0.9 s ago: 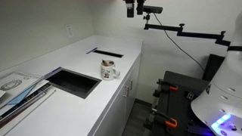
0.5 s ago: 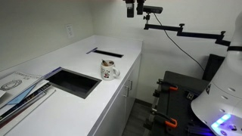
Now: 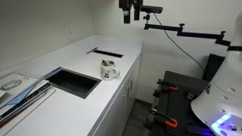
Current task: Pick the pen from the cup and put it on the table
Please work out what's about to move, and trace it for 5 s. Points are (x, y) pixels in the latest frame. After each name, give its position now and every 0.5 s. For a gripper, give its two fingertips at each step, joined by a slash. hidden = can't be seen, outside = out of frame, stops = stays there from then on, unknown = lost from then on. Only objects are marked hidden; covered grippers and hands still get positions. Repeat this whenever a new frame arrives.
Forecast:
gripper: (135, 20)/(127, 23) (118, 50)/(111, 55) (109, 58)/(103, 62) (108, 62)/(105, 64) (110, 64)/(107, 66) (109, 66)/(109, 66) (107, 63)/(107, 63) (109, 63)/(108, 64) (112, 63)/(106, 66) (111, 64)/(107, 67) (109, 64)/(106, 65)

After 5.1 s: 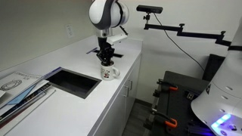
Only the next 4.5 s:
orange and black pen: (108, 67) (108, 67) (107, 68) (108, 67) (111, 62) (109, 60) (98, 69) (81, 88) (65, 105) (49, 117)
gripper: (109, 65)/(106, 66) (109, 67)/(106, 69) (107, 68)/(106, 69) (107, 66)/(106, 67) (108, 56)/(107, 57) (106, 54)/(104, 55) (97, 60)/(96, 61) (78, 83)/(75, 85) (62, 99)/(60, 101) (57, 96)/(46, 103)

